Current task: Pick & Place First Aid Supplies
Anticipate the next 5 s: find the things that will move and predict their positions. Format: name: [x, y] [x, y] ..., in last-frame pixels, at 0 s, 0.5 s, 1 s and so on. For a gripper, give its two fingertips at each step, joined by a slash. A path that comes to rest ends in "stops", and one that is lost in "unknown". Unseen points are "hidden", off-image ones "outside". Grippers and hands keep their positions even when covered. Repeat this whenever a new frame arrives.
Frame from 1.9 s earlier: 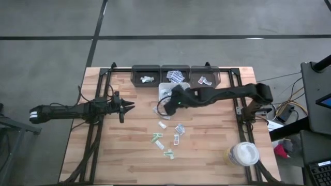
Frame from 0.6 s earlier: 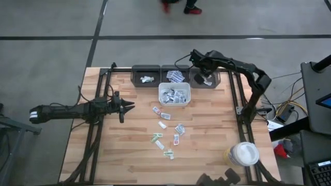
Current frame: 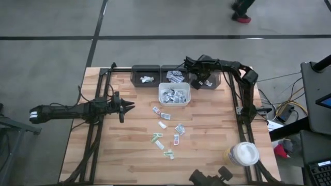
red-and-white packet: [201, 82] hidden [201, 78] [201, 78] [201, 78] [201, 78] [201, 78] [201, 78] [199, 77] stops
robot's right gripper: [204, 80]/[205, 80] [203, 77]/[204, 76] [212, 76]/[215, 75] [222, 82]/[225, 82] [225, 86]/[228, 87] [222, 82]/[226, 84] [225, 81]/[230, 82] [224, 83]/[229, 85] [220, 78]/[225, 80] [220, 73]/[224, 75] [219, 72]/[223, 74]

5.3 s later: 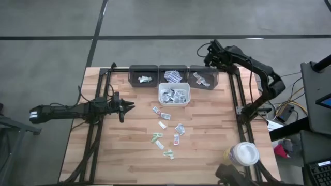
robot's right gripper: [215, 68]/[219, 70] [203, 42]/[206, 44] [190, 55]/[193, 56] [190, 64]/[192, 65] [187, 66]/[190, 67] [190, 64]/[193, 65] [196, 73]/[199, 73] [198, 76]/[200, 77] [194, 76]/[197, 77] [191, 72]/[193, 73] [190, 69]/[192, 70]

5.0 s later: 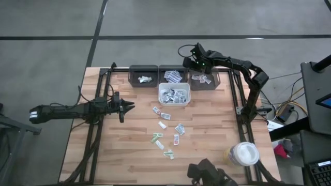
robot's right gripper: [190, 69]/[192, 70] [191, 72]/[194, 73] [190, 73]/[192, 73] [188, 68]/[190, 69] [189, 71]/[191, 71] [183, 100]/[185, 100] [180, 125]/[182, 123] [178, 133]/[179, 131] [176, 142]/[180, 139] [170, 143]/[175, 142] [171, 144]/[176, 144]

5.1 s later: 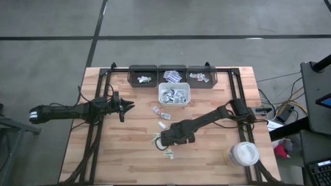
red-and-white packet: [176, 139] hidden hidden hidden hidden hidden hidden hidden [193, 82] hidden [193, 82]
robot's right gripper: [173, 144]/[178, 143] [181, 143]/[181, 143] [173, 141]/[173, 141] [181, 92]/[181, 92] [204, 73]/[204, 73] [202, 72]/[202, 72] [197, 75]/[197, 75] [195, 80]/[195, 80] [192, 79]/[195, 78] [178, 89]/[180, 87] [167, 115]/[168, 112]

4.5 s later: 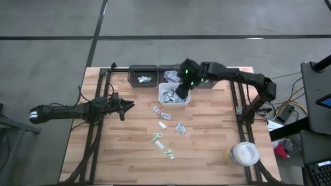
robot's right gripper: [178, 89]/[180, 87] [167, 115]/[168, 112] [164, 119]/[165, 114] [162, 116]/[163, 111] [165, 118]/[166, 114] [167, 117]/[167, 117] [164, 118]/[164, 118] [191, 77]/[191, 77] [204, 70]/[204, 70] [200, 72]/[200, 72] [200, 79]/[200, 79]

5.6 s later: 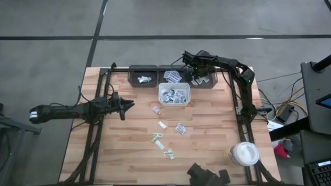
robot's right gripper: [198, 79]/[200, 78] [186, 74]/[190, 73] [178, 93]/[180, 90] [183, 106]/[183, 104] [180, 122]/[180, 121] [184, 127]/[184, 126] [179, 124]/[180, 123] [179, 125]/[182, 122] [182, 125]/[184, 123] [181, 126]/[184, 123] [185, 126]/[187, 124]

